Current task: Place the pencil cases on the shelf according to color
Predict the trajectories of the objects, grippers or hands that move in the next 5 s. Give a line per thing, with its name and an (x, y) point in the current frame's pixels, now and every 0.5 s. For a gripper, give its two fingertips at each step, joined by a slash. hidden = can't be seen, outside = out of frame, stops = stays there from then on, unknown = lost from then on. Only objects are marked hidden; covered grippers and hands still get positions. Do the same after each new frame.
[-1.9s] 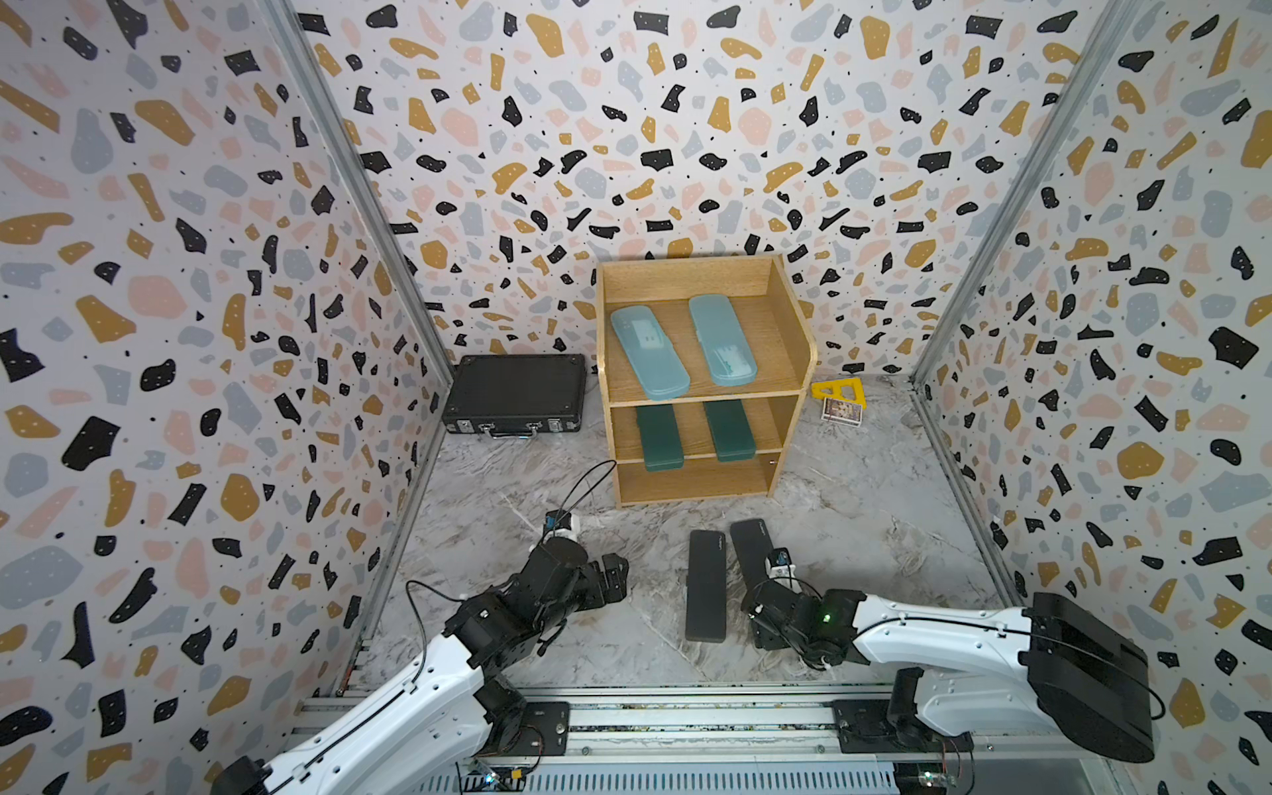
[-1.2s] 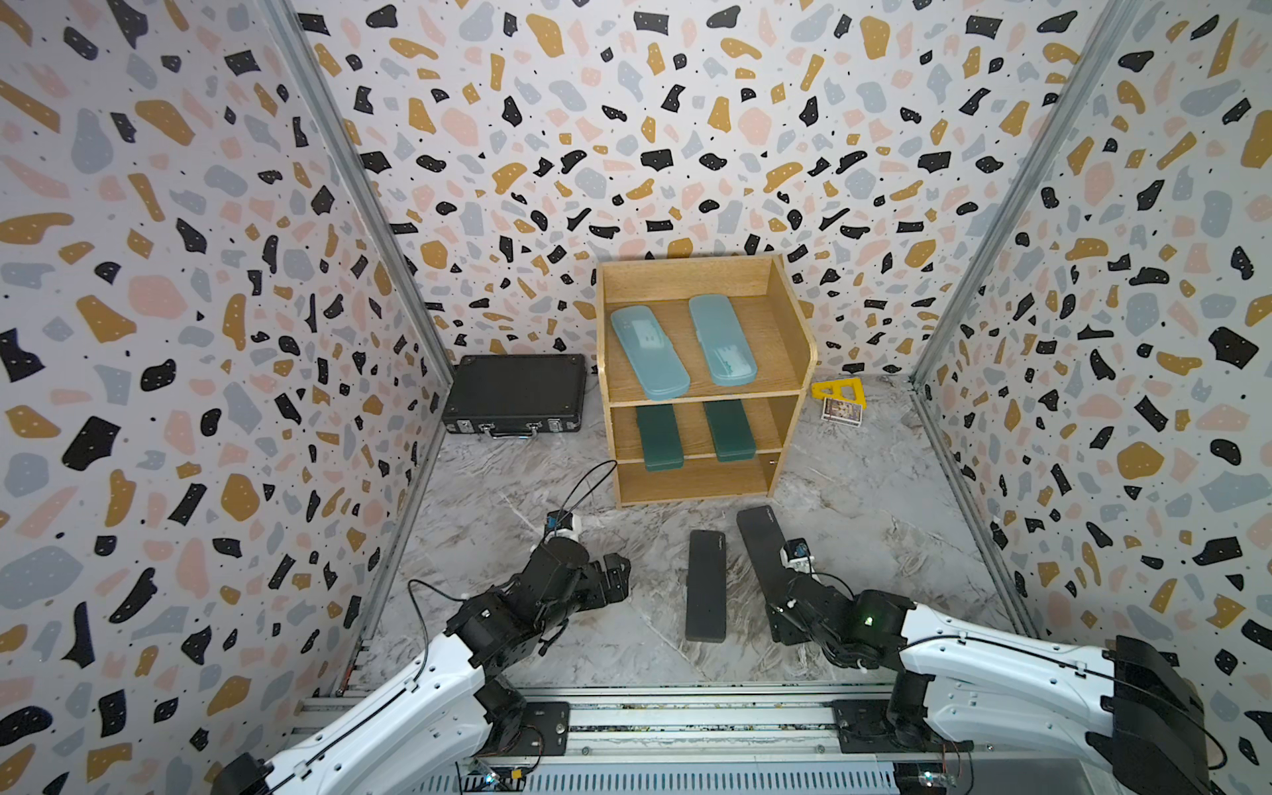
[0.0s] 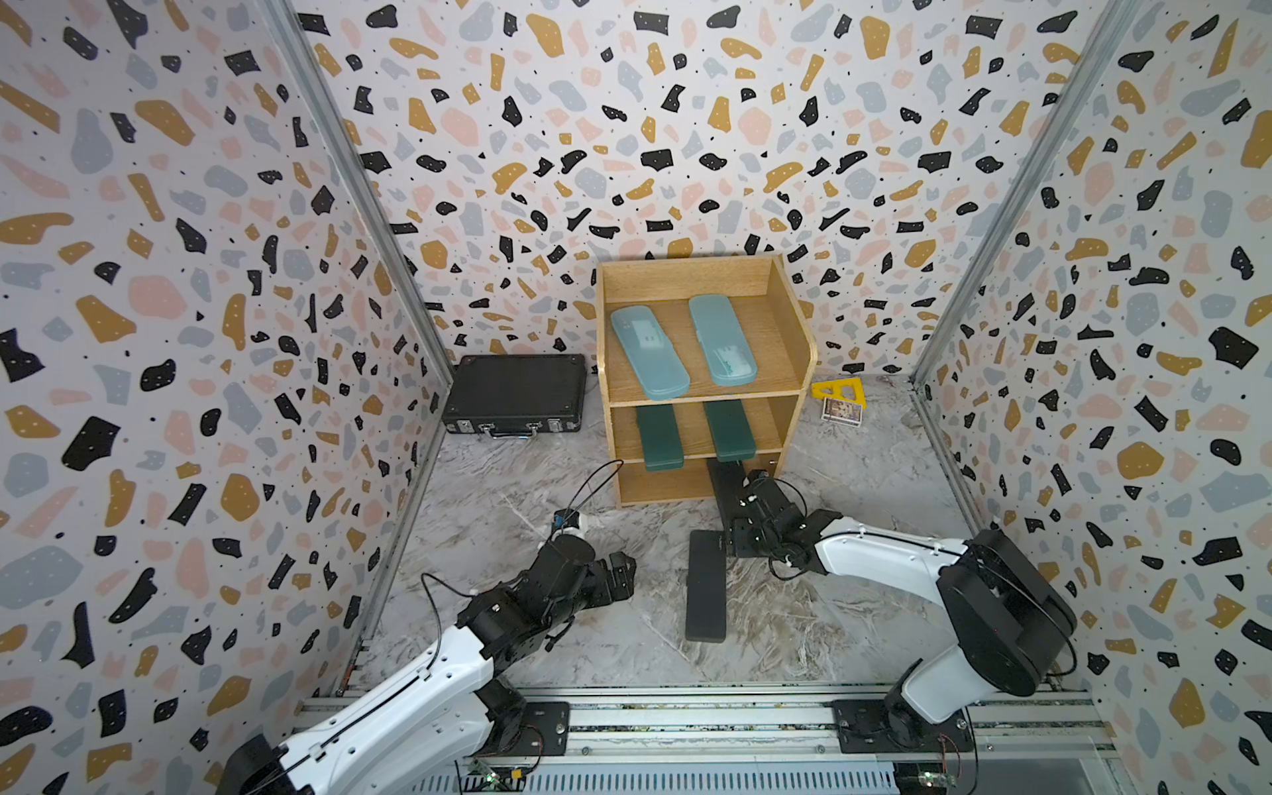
robot's left gripper: (589, 571)/(635, 561) (591, 569)/(637, 560) (593, 570)/(639, 563) (591, 569)/(637, 562) (588, 570)/(635, 562) (587, 571)/(634, 564) (585, 571)/(632, 564) (583, 574)/(630, 567) (580, 581)/(628, 573) (576, 594)/(624, 584) (572, 600)/(620, 589)
robot's right gripper: (726, 534)/(759, 534) (722, 515)/(756, 515) (724, 517)/(759, 516) (726, 500)/(765, 500) (756, 538)/(775, 537) (749, 550)/(756, 550) (737, 520)/(743, 521) (729, 519)/(767, 520) (743, 567)/(792, 565) (725, 613)/(778, 607) (697, 619)/(751, 612)

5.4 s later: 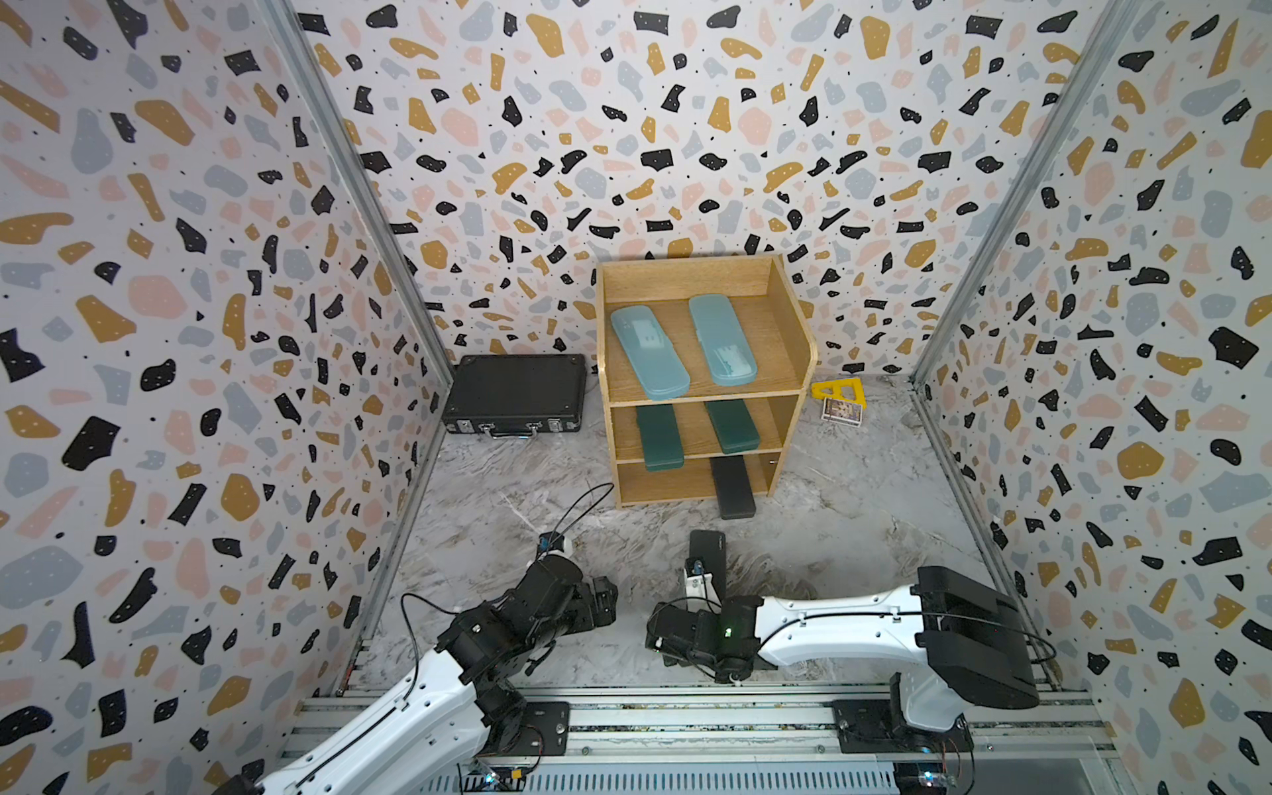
black pencil case: (706, 584) (715, 584) (715, 584) (715, 584) (712, 581) (712, 580) (705, 557) (677, 521) (668, 494) stops
robot's right gripper: (670, 632)/(724, 621) (711, 640)/(765, 632) (704, 641)/(757, 631) (704, 634)/(747, 626) (703, 629)/(740, 622) (706, 632)/(744, 621) (703, 612)/(740, 603) (670, 563)/(705, 557) (660, 531)/(694, 527) (655, 524)/(689, 519) (654, 519)/(701, 513)

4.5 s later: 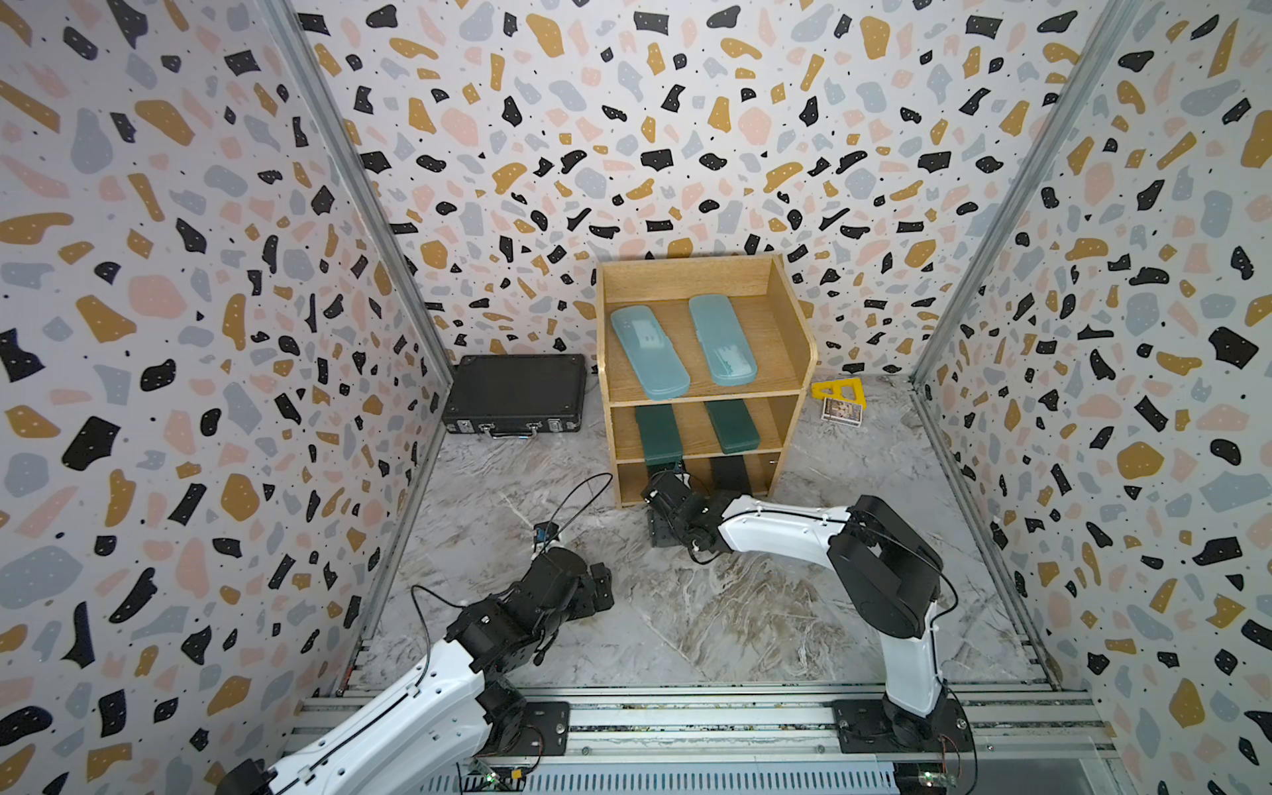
robot's left gripper: (561, 584)/(610, 572) (559, 583)/(607, 571) (548, 587)/(597, 573) (544, 588)/(593, 572) (534, 588)/(584, 571) (507, 573)/(561, 554) (475, 542)/(532, 528) (483, 503)/(535, 495) (495, 494)/(545, 489) stops
robot's right gripper: (655, 524)/(689, 519) (654, 517)/(702, 511) (681, 541)/(718, 535) (672, 552)/(689, 550) (664, 527)/(683, 526) (694, 545)/(742, 537) (818, 534)/(878, 535) (882, 510)/(939, 524) (857, 494)/(910, 501) (850, 493)/(902, 498) (849, 491)/(901, 496)

